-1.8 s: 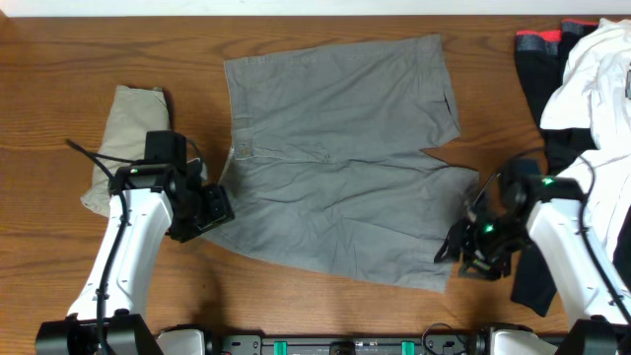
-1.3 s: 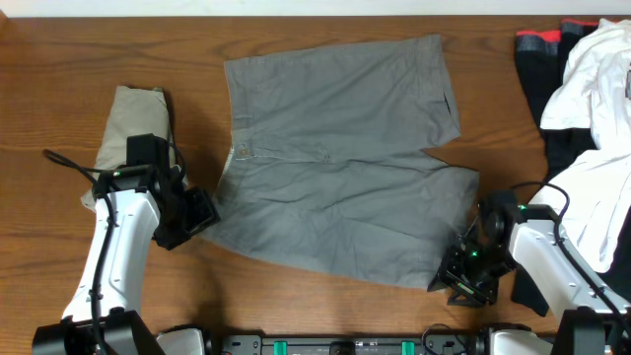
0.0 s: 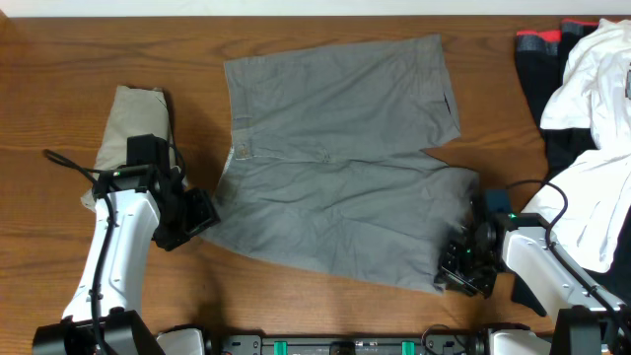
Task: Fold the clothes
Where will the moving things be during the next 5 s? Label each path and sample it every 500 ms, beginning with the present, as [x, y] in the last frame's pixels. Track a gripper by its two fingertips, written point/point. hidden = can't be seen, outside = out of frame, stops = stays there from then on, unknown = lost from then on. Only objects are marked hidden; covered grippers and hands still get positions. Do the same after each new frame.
robot's left gripper: [192, 234]/[218, 219] [192, 235]/[218, 220] [192, 235]/[218, 220] [190, 236]/[217, 221] [189, 235]/[216, 220] [189, 233]/[215, 219] [189, 233]/[215, 219] [189, 234]/[215, 219] [189, 233]/[215, 218] [188, 235]/[216, 220] [189, 248]/[218, 230]
robot's right gripper: [435, 281]/[447, 288] [431, 289]/[445, 298] [436, 294]/[436, 294] [443, 274]/[443, 274] [445, 271]/[454, 275] [428, 301]/[440, 306] [428, 284]/[443, 290] [425, 285]/[447, 296] [433, 290]/[433, 290] [438, 269]/[438, 269] [450, 226]/[450, 226]

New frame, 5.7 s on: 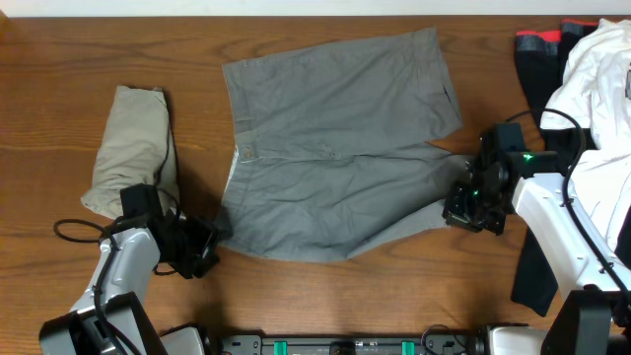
grey shorts: [339, 150] [338, 149] [339, 148] [334, 146] [327, 144] [323, 140] [328, 130] [330, 120] [320, 114] [318, 107] [313, 102]
robot's left gripper: [219, 255]/[230, 234] [211, 243]/[216, 235] [214, 235]/[215, 235] [211, 242]/[211, 241] [188, 244]/[188, 243] [179, 209]/[180, 208] [177, 144]/[178, 143] [193, 134]/[194, 134] [174, 119]/[175, 118] [171, 107]/[172, 107] [163, 107]/[163, 106]
robot's right gripper: [449, 221]/[449, 221] [449, 217]/[449, 217] [449, 216]/[449, 216] [453, 214]/[453, 214] [463, 167]/[463, 167] [447, 126]/[447, 126] [437, 74]/[437, 74] [429, 64]/[429, 64] [411, 51]/[411, 51] [412, 36]/[412, 36] [404, 33]/[404, 33]

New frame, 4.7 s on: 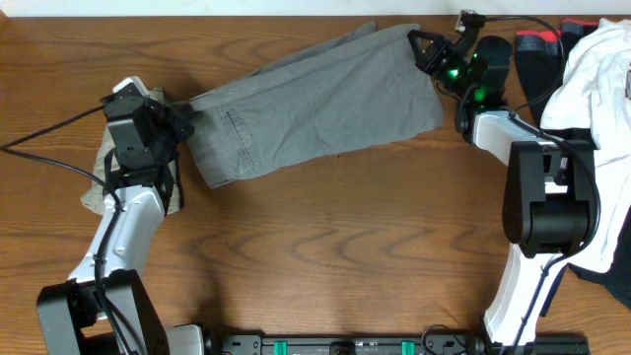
grey shorts: [318, 104] [309, 102] [309, 102] [308, 105] [311, 125] [314, 145] [316, 157] [315, 158] [316, 158] [317, 156] [321, 163]
robot's left gripper: [169, 106]/[170, 106] [162, 110]/[163, 110] [170, 116]/[171, 116] [174, 133]/[175, 133] [193, 189]/[194, 189] [208, 224]/[208, 223] [199, 244]/[200, 243] [198, 241]/[198, 240] [197, 240]/[198, 239] [199, 239]/[200, 239] [224, 265]/[225, 264]
robot's right gripper: [412, 34]/[412, 34] [395, 40]/[395, 40] [395, 38]/[395, 38] [420, 48]/[420, 48] [540, 60]/[540, 60] [530, 86]/[530, 86] [466, 162]/[480, 171] [428, 240]/[446, 248] [433, 253]/[442, 258] [462, 215]/[462, 215] [521, 179]/[521, 179]

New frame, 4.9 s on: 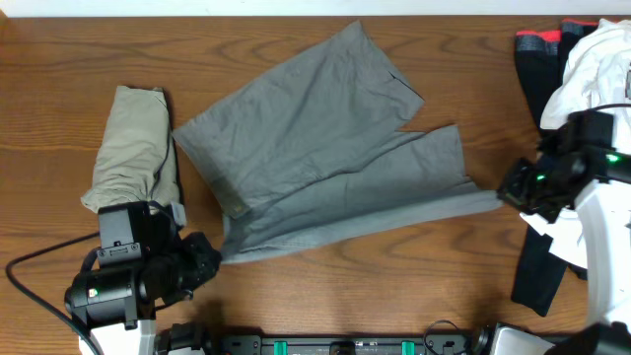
grey shorts: [318, 152] [326, 180] [326, 183] [326, 183] [326, 183] [323, 178] [320, 163] [316, 145] [313, 129] [305, 131] [306, 129]
robot's left gripper: [219, 256]/[220, 256] [226, 277]/[227, 277] [223, 265]/[223, 264] [220, 263]/[221, 262] [220, 262]/[221, 262] [220, 262]/[221, 261] [223, 274]/[224, 274] [213, 236]/[214, 236] [180, 190]/[181, 189] [177, 168]/[178, 168] [171, 154]/[173, 154]
robot's right gripper: [503, 193]/[503, 193] [539, 162]/[539, 162] [470, 226]/[486, 236] [451, 267]/[468, 280] [457, 274]/[462, 278] [466, 255]/[466, 255] [492, 188]/[492, 188] [453, 78]/[453, 78] [388, 27]/[388, 27] [371, 47]/[371, 47] [377, 41]/[377, 41]

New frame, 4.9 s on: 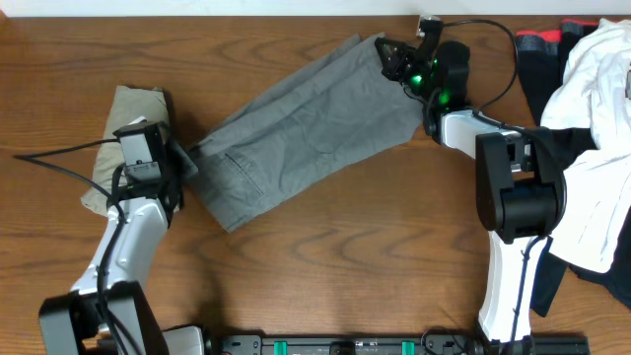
grey shorts: [307, 129] [304, 130] [308, 133] [322, 137] [336, 141] [345, 144] [346, 143] [347, 143] [347, 143] [345, 145] [342, 147]
robot's left gripper: [172, 156]/[173, 155] [149, 171]/[185, 144] [180, 181]/[182, 179] [204, 198]/[206, 197] [234, 191]/[239, 190] [248, 189]/[248, 189] [248, 188]/[249, 188] [248, 188]/[249, 188] [248, 188]/[249, 188] [247, 188]/[255, 187] [252, 154]/[259, 151]
robot's right gripper: [378, 41]/[378, 41] [366, 39]/[384, 42] [390, 92]/[393, 94] [425, 131]/[425, 131] [423, 149]/[426, 150] [379, 123]/[379, 123] [386, 130]/[386, 130] [413, 98]/[413, 98] [385, 84]/[385, 84] [409, 52]/[409, 52] [390, 81]/[390, 81]

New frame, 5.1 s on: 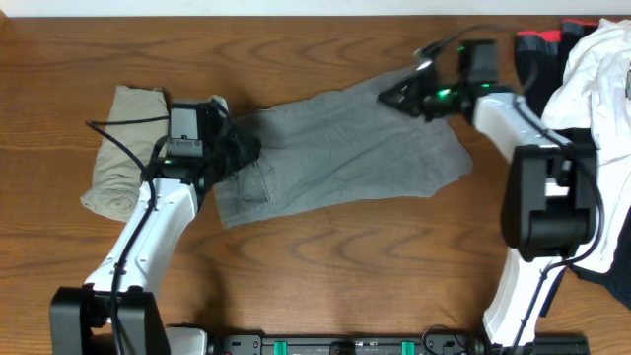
robot's left gripper: [255, 143]/[262, 139] [305, 150]/[306, 149] [303, 161]/[304, 160] [293, 165]/[294, 165] [273, 160]/[291, 157] [260, 170]/[291, 174] [255, 194]/[284, 201] [254, 195]/[281, 202] [253, 189]/[281, 195] [274, 131]/[287, 134] [263, 139]/[275, 142]
robot's right gripper: [377, 100]/[377, 100] [343, 125]/[343, 125] [384, 143]/[384, 143] [451, 131]/[451, 131] [416, 119]/[430, 126] [358, 133]/[384, 131] [352, 140]/[380, 112] [406, 121]/[440, 95] [422, 99]/[460, 90] [364, 115]/[390, 119] [378, 111]/[390, 115]

